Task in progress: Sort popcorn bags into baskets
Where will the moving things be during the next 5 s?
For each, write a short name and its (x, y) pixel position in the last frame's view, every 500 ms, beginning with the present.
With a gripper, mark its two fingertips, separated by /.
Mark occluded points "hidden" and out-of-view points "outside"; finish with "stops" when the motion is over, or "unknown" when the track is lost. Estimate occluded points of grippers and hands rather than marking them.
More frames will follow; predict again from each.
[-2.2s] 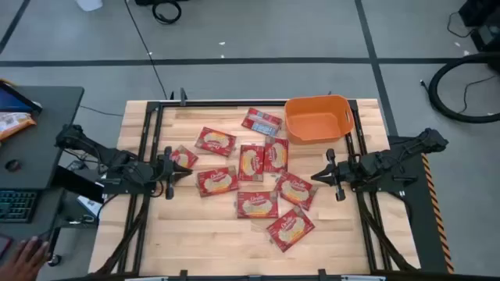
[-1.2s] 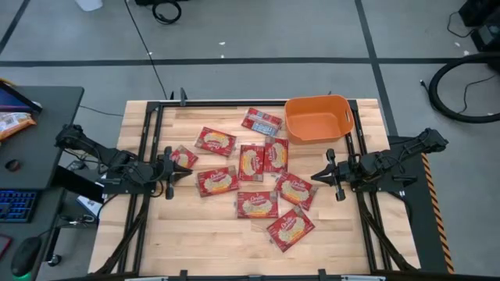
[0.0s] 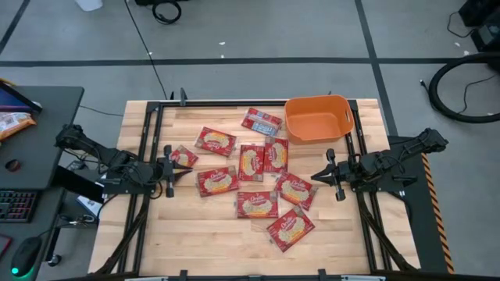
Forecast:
red popcorn bag: (296, 190) (296, 190) (296, 190) (296, 190) (296, 190) (296, 190) (296, 190) (299, 187) (312, 167) (320, 135) (320, 124)
robot's left gripper: (193, 169)/(193, 171) (195, 166)/(195, 168) (183, 137)/(183, 138) (181, 133)/(181, 133) (185, 135)/(185, 136) (186, 136)/(186, 138) stops
robot's right gripper: (311, 178)/(310, 177) (320, 150)/(320, 150) (313, 144)/(313, 143) (302, 137)/(302, 136) (291, 164)/(291, 163) (294, 180)/(299, 174) (299, 186)/(302, 180) (301, 183)/(301, 182) (315, 161)/(315, 161) (327, 125)/(327, 125) (321, 113)/(321, 112)

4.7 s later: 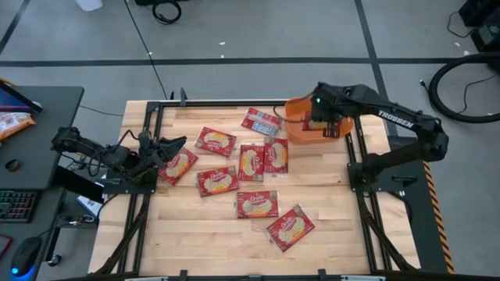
red popcorn bag: (323, 122) (318, 126) (313, 127) (309, 127) stops
red popcorn bag: (291, 229) (291, 229) (291, 229) (291, 229) (291, 229) (291, 229) (291, 229) (291, 229) (291, 228) (291, 226) (307, 195)
robot's left gripper: (187, 138)/(186, 140) (187, 138)/(186, 140) (188, 140)/(187, 142) (198, 151)/(199, 154) (209, 166)/(212, 169) (215, 173)/(218, 176) (210, 201)/(212, 204) (207, 210)/(208, 213) (205, 215)/(205, 219) (203, 217)/(204, 221) (211, 193)/(212, 198)
robot's right gripper: (325, 115)/(325, 114) (319, 118)/(319, 117) (319, 122)/(318, 116) (312, 123)/(313, 115) (283, 154)/(282, 146) (280, 190)/(278, 182) (280, 217)/(277, 209) (282, 224)/(278, 214) (284, 221)/(281, 214) (285, 216)/(285, 215) (302, 187)/(302, 187)

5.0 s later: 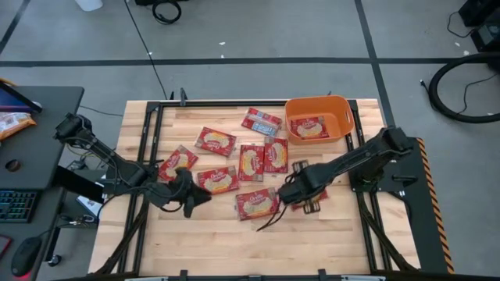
red popcorn bag: (307, 195) (318, 150) (321, 121) (310, 126) stops
red popcorn bag: (257, 205) (257, 205) (257, 205) (257, 205) (257, 205) (257, 205) (257, 205) (257, 205) (258, 204) (261, 200) (264, 196)
robot's left gripper: (211, 193)/(212, 198) (211, 179)/(214, 183) (213, 173)/(216, 177) (213, 170)/(216, 174) (212, 175)/(215, 179) (214, 187)/(218, 194) (221, 190)/(224, 201) (218, 202)/(220, 210) (216, 202)/(216, 209) (212, 200)/(210, 206) (212, 200)/(209, 206)
robot's right gripper: (302, 187)/(302, 187) (316, 143)/(316, 143) (320, 113)/(320, 113) (312, 118)/(312, 116) (312, 116)/(313, 111) (301, 133)/(302, 128) (280, 167)/(280, 162) (263, 198)/(262, 192) (257, 201)/(255, 191) (253, 199)/(251, 191) (255, 193)/(254, 191)

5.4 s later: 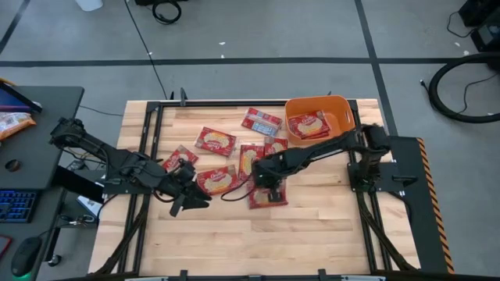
red popcorn bag: (267, 194) (290, 155) (311, 121) (312, 124) (311, 128) stops
red popcorn bag: (276, 155) (276, 155) (276, 155) (276, 155) (276, 155) (276, 155) (276, 155) (276, 155) (276, 159) (276, 164) (276, 170)
robot's left gripper: (211, 199)/(210, 205) (215, 186)/(215, 192) (215, 178)/(216, 185) (215, 173)/(216, 179) (214, 173)/(216, 179) (211, 172)/(214, 179) (211, 172)/(214, 179) (211, 172)/(214, 179) (211, 174)/(214, 180) stops
robot's right gripper: (264, 185)/(264, 185) (292, 148)/(292, 148) (312, 112)/(312, 112) (311, 112)/(311, 112) (312, 114)/(312, 109) (297, 131)/(298, 125) (287, 152)/(288, 146) (274, 167)/(274, 162) (276, 169)/(275, 164) (279, 194)/(278, 189) (282, 185)/(283, 180)

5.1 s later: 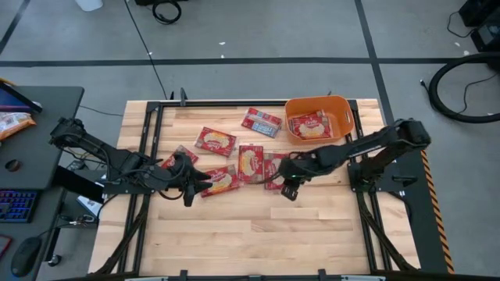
red popcorn bag: (277, 171) (276, 171) (275, 172) (268, 172) (265, 175) (273, 183) (277, 182) (280, 180) stops
red popcorn bag: (251, 162) (250, 162) (250, 162) (244, 162) (240, 162) stops
robot's right gripper: (283, 184)/(285, 180) (286, 174)/(291, 172) (282, 172)/(289, 170) (272, 173)/(278, 171) (276, 174)/(276, 174) (284, 174)/(284, 174) (292, 171)/(292, 171) (293, 180)/(296, 177) (276, 185)/(277, 179) (270, 191)/(272, 179) (277, 190)/(280, 180)

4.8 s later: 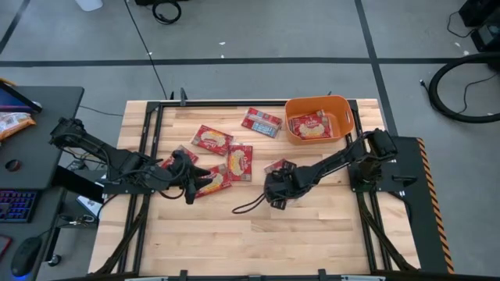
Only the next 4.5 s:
red popcorn bag: (283, 180) (282, 178) (283, 176) (292, 150) (304, 129) (310, 128) (313, 129) stops
robot's left gripper: (211, 173)/(213, 180) (211, 173)/(213, 180) (210, 173)/(213, 180) (210, 172)/(213, 179) (210, 166)/(213, 173) (209, 166)/(213, 172) (212, 172)/(216, 178) (213, 183)/(217, 193) (212, 182)/(214, 193) (212, 186)/(213, 191)
robot's right gripper: (274, 190)/(278, 178) (280, 188)/(281, 183) (286, 180)/(286, 179) (301, 148)/(301, 147) (312, 133)/(312, 130) (313, 125)/(312, 123) (291, 122)/(291, 120) (274, 148)/(275, 145) (272, 158)/(273, 156) (272, 161)/(272, 158)

